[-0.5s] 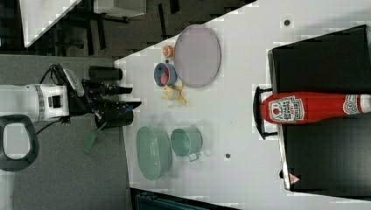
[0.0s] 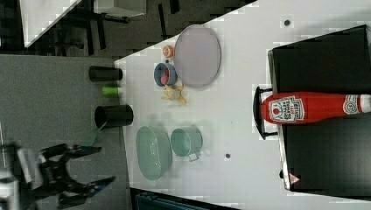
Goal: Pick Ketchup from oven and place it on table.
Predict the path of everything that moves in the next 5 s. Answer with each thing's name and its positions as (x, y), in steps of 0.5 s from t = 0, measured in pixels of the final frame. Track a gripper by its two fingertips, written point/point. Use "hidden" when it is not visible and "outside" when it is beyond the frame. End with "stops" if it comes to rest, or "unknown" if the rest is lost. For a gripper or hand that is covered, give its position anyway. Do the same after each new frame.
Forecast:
red ketchup bottle: (312, 107) (312, 107) (312, 107) (312, 107) (291, 103) (246, 93) (202, 83) (185, 82) (201, 95) (217, 107) (231, 116)
robot gripper: (101, 149)/(115, 178) (161, 131)/(173, 165) (221, 112)/(231, 152) (268, 99)/(275, 136) (269, 91)/(278, 125) (227, 87)/(239, 118) (184, 82)/(200, 112) (169, 86)/(186, 113) (188, 100)/(204, 122) (206, 113)/(219, 130) (185, 106)/(199, 124)

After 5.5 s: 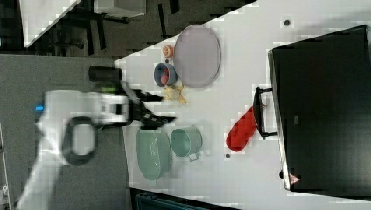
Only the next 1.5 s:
robot gripper: (164, 98)/(177, 118) (116, 86)/(126, 110) (118, 92)/(128, 117) (120, 98)/(130, 123)

